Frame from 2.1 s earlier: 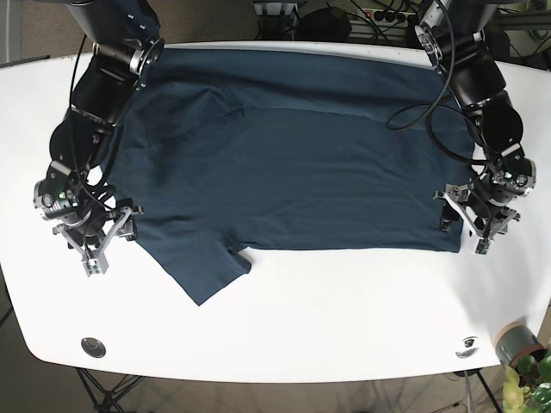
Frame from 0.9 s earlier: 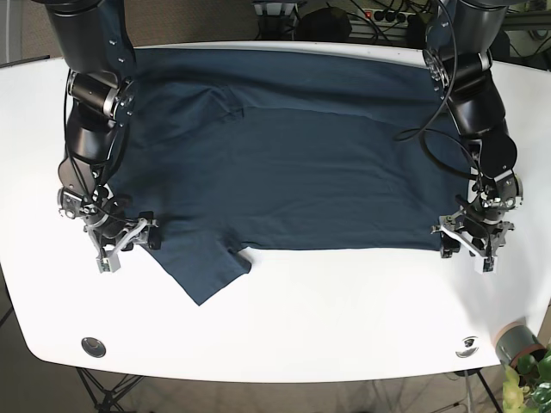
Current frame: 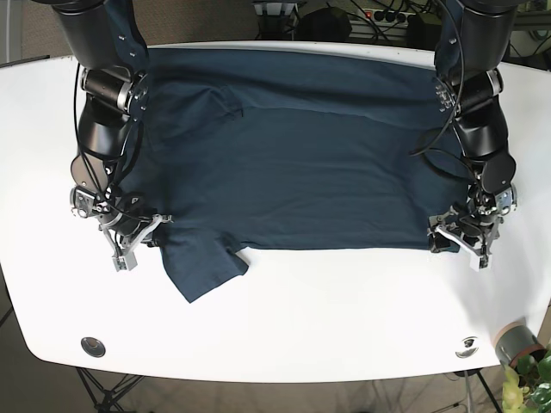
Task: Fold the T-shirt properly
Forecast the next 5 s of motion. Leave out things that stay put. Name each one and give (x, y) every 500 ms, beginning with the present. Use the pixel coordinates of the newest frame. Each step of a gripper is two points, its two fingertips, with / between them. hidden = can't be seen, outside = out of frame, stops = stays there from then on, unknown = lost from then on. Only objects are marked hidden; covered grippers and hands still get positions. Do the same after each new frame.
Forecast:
robot's left gripper: (465, 247)/(436, 251) (470, 239)/(442, 243) (441, 243)/(439, 244) (448, 244)/(447, 244) (449, 255)/(448, 255) (455, 252)/(454, 252) (455, 253)/(454, 253) (455, 253)/(454, 253) (455, 253)/(454, 253) (456, 253)/(455, 253) (464, 259)/(463, 259)
robot's right gripper: (162, 238)/(158, 238) (162, 237)/(158, 238) (163, 235)/(159, 236) (153, 242)/(150, 242) (136, 248)/(133, 249) (136, 242)/(131, 243) (166, 249)/(131, 254) (171, 242)/(138, 243) (156, 240)/(124, 240) (180, 240)/(154, 241) (160, 235)/(157, 236)

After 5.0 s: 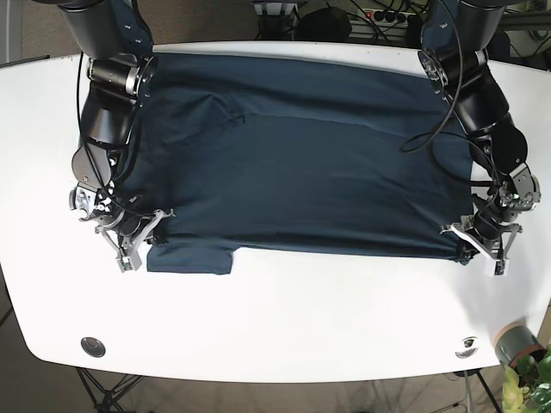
dark blue T-shirt: (288, 160) (284, 164) (285, 145) (280, 131) (279, 126) (279, 126) (279, 128) (280, 142) (281, 156) stops
robot's left gripper: (464, 259)/(463, 259) (461, 246)/(460, 246) (455, 218)/(454, 218) (457, 198)/(456, 198) (467, 180)/(456, 179) (470, 208)/(446, 202) (437, 183)/(414, 177) (455, 186)/(433, 183) (472, 189)/(449, 187) (488, 180)/(457, 180) (475, 165)/(446, 169)
robot's right gripper: (160, 235)/(157, 236) (131, 242)/(128, 243) (125, 207)/(121, 208) (133, 152)/(129, 153) (147, 125)/(126, 129) (149, 139)/(115, 144) (148, 125)/(116, 128) (141, 176)/(113, 176) (145, 198)/(117, 201) (134, 194)/(101, 200) (143, 183)/(111, 189)

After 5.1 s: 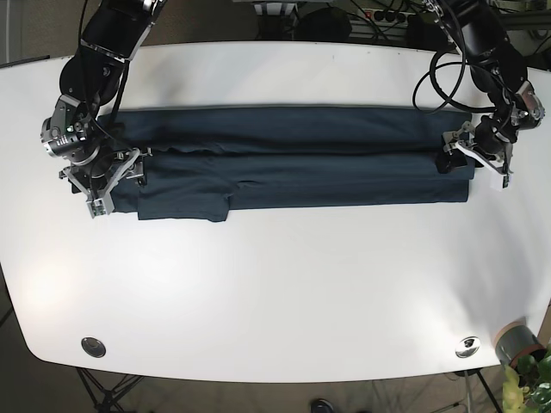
dark blue T-shirt: (281, 159) (281, 159) (284, 157) (272, 160) (244, 162) (240, 162) stops
robot's left gripper: (472, 166)/(444, 171) (451, 169)/(444, 170) (452, 171)/(450, 171) (405, 191)/(403, 190) (332, 186)/(330, 185) (315, 192)/(305, 189) (292, 208)/(267, 194) (345, 198)/(320, 188) (283, 169)/(268, 156) (329, 216)/(311, 206) (349, 172)/(348, 171)
robot's right gripper: (143, 183)/(110, 189) (142, 183)/(110, 189) (146, 166)/(116, 168) (150, 167)/(120, 169) (150, 167)/(120, 168) (150, 165)/(121, 166) (150, 165)/(121, 167) (147, 179)/(116, 181) (144, 182)/(112, 185) (143, 183)/(111, 186) (103, 205)/(73, 200)

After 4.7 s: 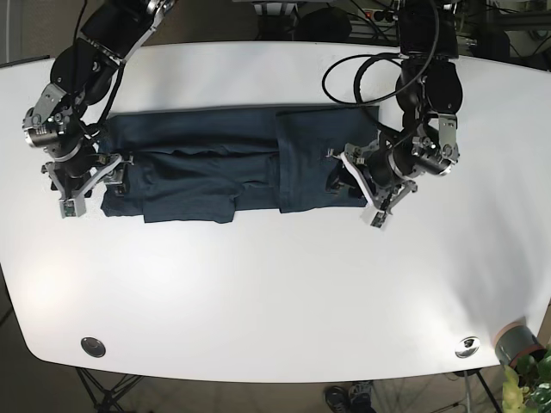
dark blue T-shirt: (239, 162) (238, 162) (236, 163) (238, 163) (239, 163) (241, 164) (243, 165) (246, 165) (248, 165) (251, 163) (256, 163)
robot's left gripper: (352, 197)/(334, 190) (357, 172)/(356, 171) (355, 174)/(354, 173) (357, 174)/(356, 173) (357, 174)/(356, 173) (334, 177)/(333, 177) (303, 175)/(302, 174) (296, 173)/(295, 173) (296, 174)/(295, 173) (297, 176)/(296, 176) (353, 195)/(352, 194)
robot's right gripper: (128, 193)/(95, 194) (101, 198)/(73, 191) (119, 183)/(94, 175) (148, 181)/(122, 176) (138, 177)/(135, 177) (122, 186)/(119, 186) (170, 182)/(166, 183) (237, 197)/(234, 198) (275, 189)/(271, 190) (284, 188)/(251, 204) (262, 169)/(232, 181)

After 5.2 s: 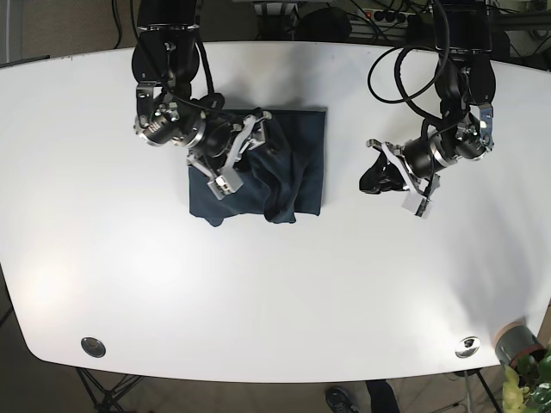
dark blue T-shirt: (256, 163) (259, 163) (259, 163) (260, 163) (259, 165) (257, 182) (258, 193) (265, 197) (269, 198) (294, 202) (311, 203)
robot's left gripper: (368, 192)/(367, 191) (376, 189)/(375, 189) (320, 169)/(320, 169) (288, 161)/(287, 160) (308, 149)/(307, 148) (303, 192)/(303, 192) (313, 211)/(313, 210) (314, 225)/(313, 224) (315, 242)/(314, 242) (336, 245)/(322, 233) (345, 256)/(318, 247)
robot's right gripper: (277, 155)/(248, 168) (339, 133)/(313, 154) (260, 176)/(230, 189) (214, 230)/(207, 232) (224, 212)/(216, 214) (216, 210)/(209, 211) (194, 208)/(186, 209) (193, 194)/(186, 195) (189, 196)/(182, 197) (229, 167)/(222, 169) (266, 158)/(258, 162)

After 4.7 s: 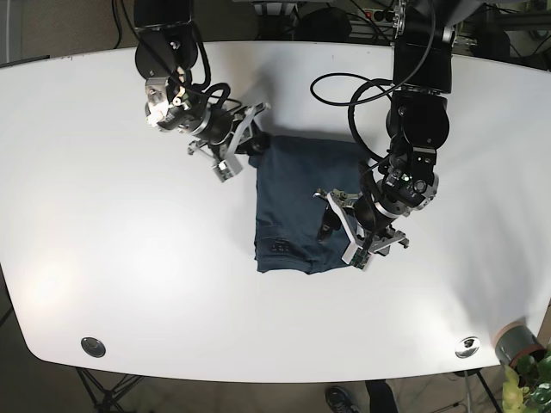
dark blue T-shirt: (311, 204) (312, 203) (358, 198) (418, 190) (517, 168) (537, 153) stops
robot's left gripper: (346, 254)/(323, 241) (322, 248)/(292, 236) (330, 225)/(302, 214) (448, 194)/(423, 186) (533, 165)/(511, 163) outside/(529, 160) (506, 224)/(480, 212) (462, 243)/(432, 238) (426, 199)/(393, 195) (412, 109)/(379, 105) (404, 48)/(378, 44)
robot's right gripper: (260, 151)/(252, 154) (250, 160)/(242, 163) (232, 162)/(224, 164) (224, 165)/(216, 167) (224, 166)/(216, 168) (220, 167)/(212, 170) (192, 169)/(183, 171) (151, 172)/(142, 174) (146, 144)/(138, 145) (140, 99)/(132, 100) (136, 55)/(128, 56)

